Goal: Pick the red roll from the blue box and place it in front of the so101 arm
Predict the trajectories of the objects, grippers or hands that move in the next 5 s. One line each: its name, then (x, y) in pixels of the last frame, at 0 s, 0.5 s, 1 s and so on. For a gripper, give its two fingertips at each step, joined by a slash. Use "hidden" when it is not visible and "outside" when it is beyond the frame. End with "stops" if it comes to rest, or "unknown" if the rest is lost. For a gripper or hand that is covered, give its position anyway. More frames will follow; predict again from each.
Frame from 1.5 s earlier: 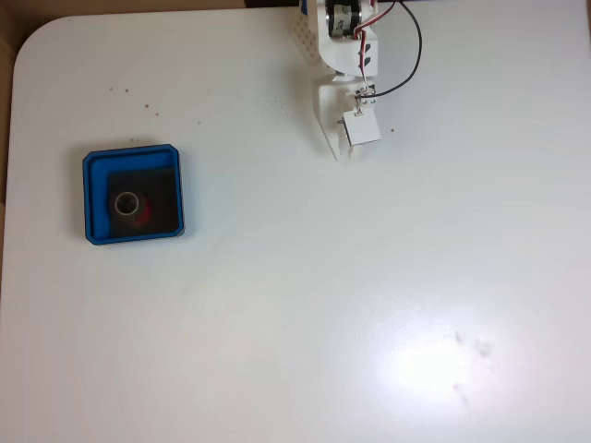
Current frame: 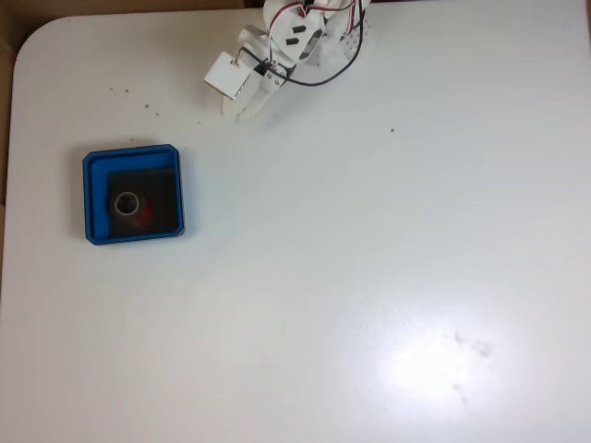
red tape roll: (130, 207) (130, 207) (130, 207) (130, 206) (131, 203) (131, 200) (130, 196) (120, 184) (150, 170) (259, 171) (310, 170)
white robot gripper: (223, 114)/(237, 121) (187, 140)/(209, 152) (151, 167)/(181, 184) (123, 188)/(158, 209) (125, 191)/(160, 213) (128, 194)/(162, 217) (128, 195)/(155, 213) (119, 185)/(134, 197) (150, 173)/(164, 183) (262, 173)/(277, 178) (314, 171)/(330, 173)

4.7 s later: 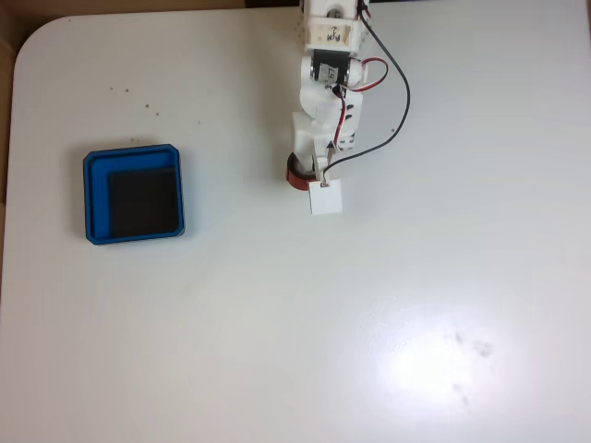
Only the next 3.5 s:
red tape roll: (303, 172) (315, 170) stops
white robot gripper: (307, 173)/(322, 175) (319, 171)/(335, 171) (324, 169)/(339, 169) (324, 169)/(342, 168) (326, 173)/(344, 170) stops

